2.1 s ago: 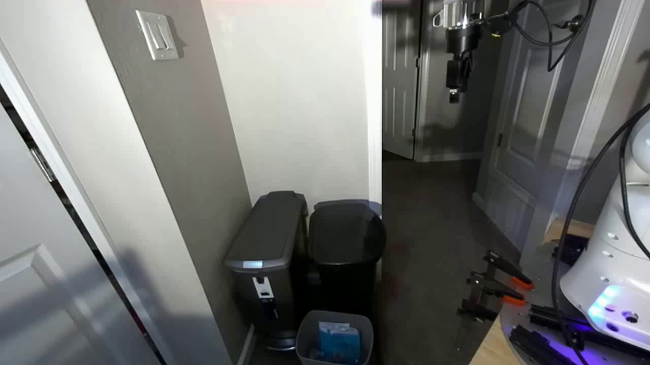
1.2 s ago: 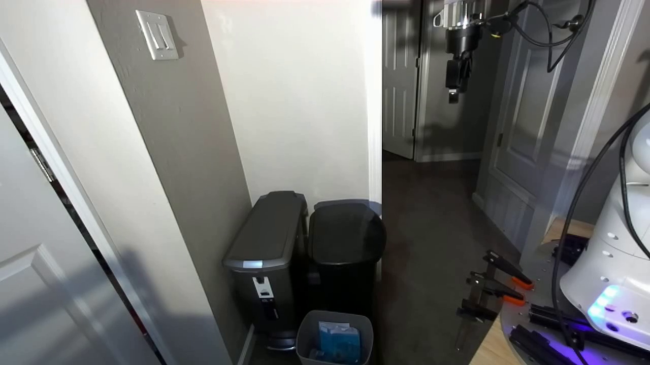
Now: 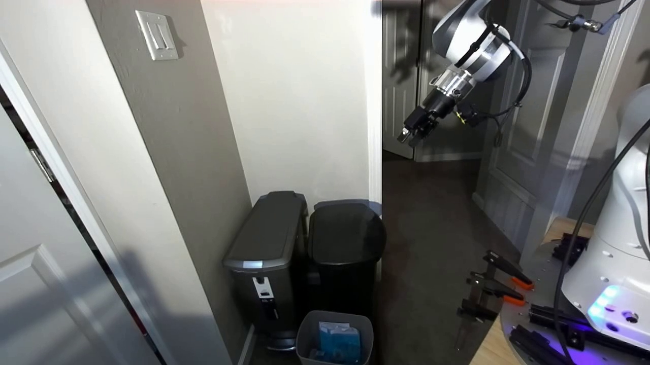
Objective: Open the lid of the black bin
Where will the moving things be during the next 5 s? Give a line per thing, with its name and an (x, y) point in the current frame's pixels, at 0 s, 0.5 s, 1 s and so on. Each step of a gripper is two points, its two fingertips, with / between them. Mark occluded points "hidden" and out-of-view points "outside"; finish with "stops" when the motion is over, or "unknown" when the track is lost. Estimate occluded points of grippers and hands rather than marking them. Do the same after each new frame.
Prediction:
gripper: (411, 147)/(400, 142) (400, 150)/(390, 143) (401, 149)/(391, 143) (406, 168)/(395, 162) (399, 188)/(389, 181) (385, 199)/(375, 192) (383, 206)/(373, 200) (383, 206)/(373, 200) (385, 214)/(376, 207) (387, 221)/(377, 214) (386, 226)/(376, 218)

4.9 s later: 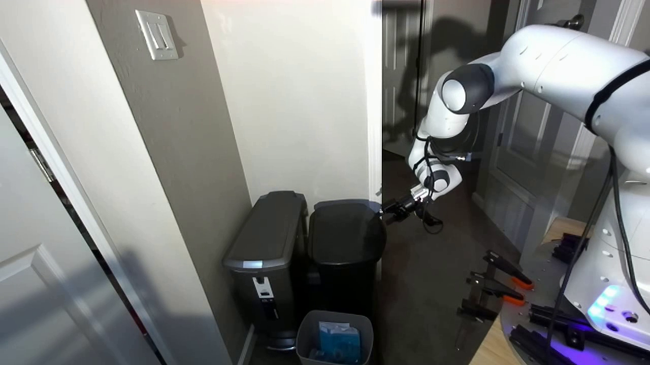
black bin lid: (347, 233) (347, 233) (347, 233) (346, 230) (345, 225) (342, 221) (337, 217) (332, 214) (327, 213) (320, 215) (316, 214)
gripper: (386, 225)/(376, 217) (383, 228)/(374, 221) (378, 228)/(369, 219) (376, 220)/(367, 212) (373, 210)/(364, 202) (367, 204)/(357, 198) (360, 199)/(347, 195) (353, 192)/(339, 191) (344, 187)/(330, 185) (330, 190)/(316, 189) (321, 188)/(307, 188)

